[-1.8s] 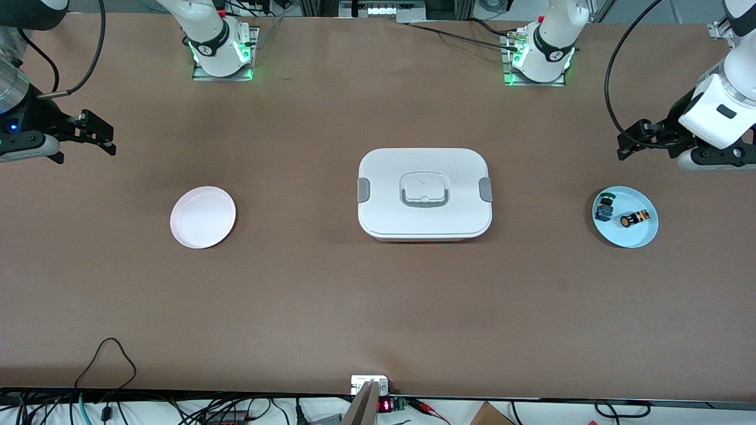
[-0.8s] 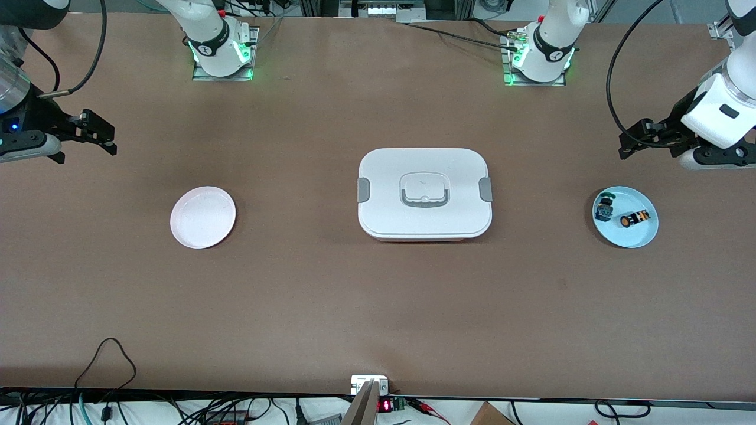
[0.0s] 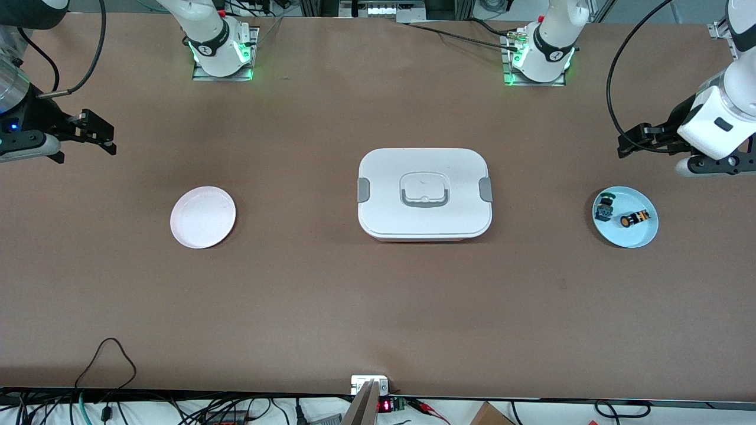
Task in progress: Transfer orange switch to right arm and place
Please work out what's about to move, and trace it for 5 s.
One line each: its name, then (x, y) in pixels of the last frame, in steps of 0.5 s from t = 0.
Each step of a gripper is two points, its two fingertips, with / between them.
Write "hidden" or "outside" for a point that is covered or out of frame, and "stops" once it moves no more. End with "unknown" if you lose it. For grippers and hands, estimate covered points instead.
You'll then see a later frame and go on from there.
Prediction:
robot's left gripper: (620, 153)/(666, 151) (615, 146)/(659, 142) (637, 147)/(678, 135) (640, 200)/(673, 189) (634, 216)/(665, 208) (626, 218)/(655, 211) (625, 221)/(653, 214) (622, 220)/(650, 213) (617, 222)/(645, 215) (620, 222)/(641, 217) (630, 219)/(652, 215)

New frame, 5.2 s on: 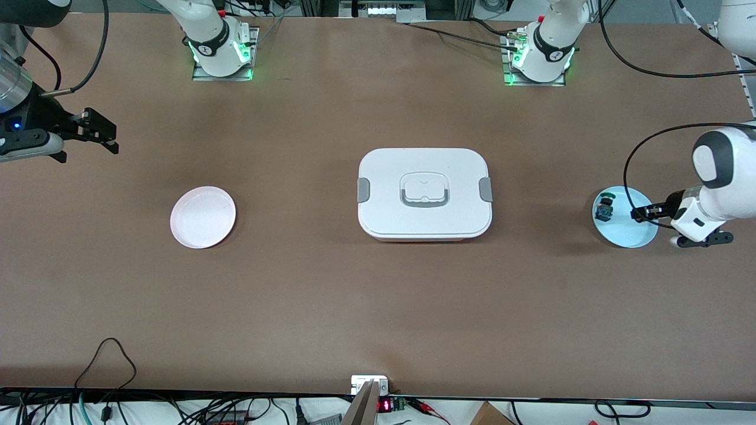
orange switch: (641, 214) (627, 204) (589, 193) (528, 179) (459, 169) (413, 171) (386, 169) stops
robot's left gripper: (633, 215)/(657, 212) (624, 201)/(647, 208) (576, 179)/(588, 196) (526, 158)/(522, 187) (456, 146)/(448, 178) (407, 154)/(404, 188) (379, 149)/(377, 183) stops
robot's right gripper: (67, 158)/(115, 151) (66, 158)/(115, 150) (65, 161)/(114, 153) (98, 185)/(140, 176) (134, 178)/(168, 169) (201, 161)/(209, 143) (250, 163)/(230, 144) (305, 172)/(284, 155) (362, 178)/(352, 160) (378, 178)/(370, 160) (389, 174)/(385, 156)

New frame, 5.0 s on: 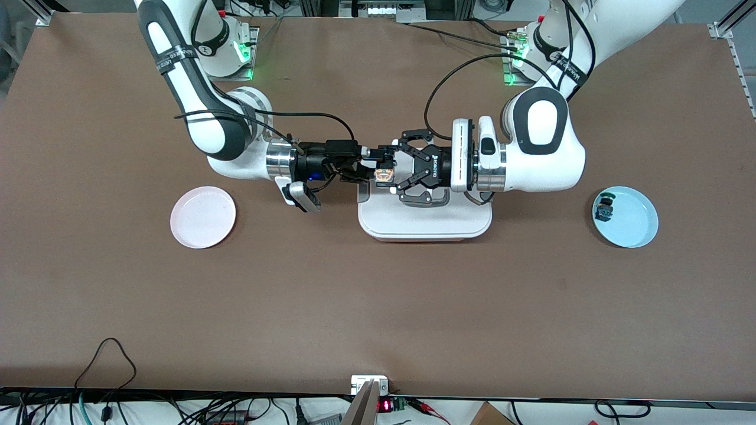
orange switch: (384, 169) (384, 169) (384, 169) (383, 171) (377, 173) (342, 178) (272, 178) (219, 169) (183, 168) (166, 181) (187, 199)
robot's left gripper: (378, 151)/(376, 184) (378, 151)/(376, 184) (378, 151)/(376, 184) (378, 151)/(377, 184) (384, 148)/(382, 191) (408, 155)/(405, 199) (442, 148)/(434, 192) (483, 125)/(475, 170) (523, 130)/(533, 169) (573, 150)/(604, 179) (613, 172)/(659, 178)
robot's right gripper: (389, 174)/(385, 156) (389, 177)/(383, 159) (392, 176)/(390, 166) (393, 176)/(391, 169) (390, 178)/(389, 172) (356, 191)/(354, 183) (280, 187)/(274, 179) (223, 170)/(216, 161) (183, 175)/(186, 168) (160, 189)/(172, 187) (184, 204)/(196, 204)

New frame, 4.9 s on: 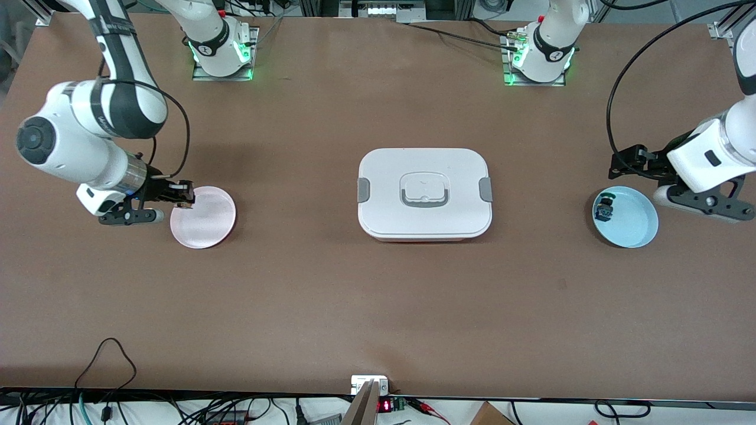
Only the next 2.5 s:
orange switch: (184, 196) (196, 209) (206, 220) stops
robot's left gripper: (610, 174)/(655, 186) (617, 151)/(665, 152) (617, 142)/(665, 143) (624, 145)/(672, 145) stops
robot's right gripper: (179, 201)/(191, 200) (195, 212)/(206, 212) (200, 226)/(210, 225) (191, 229)/(214, 227) (164, 229)/(197, 224) (108, 192)/(150, 184)

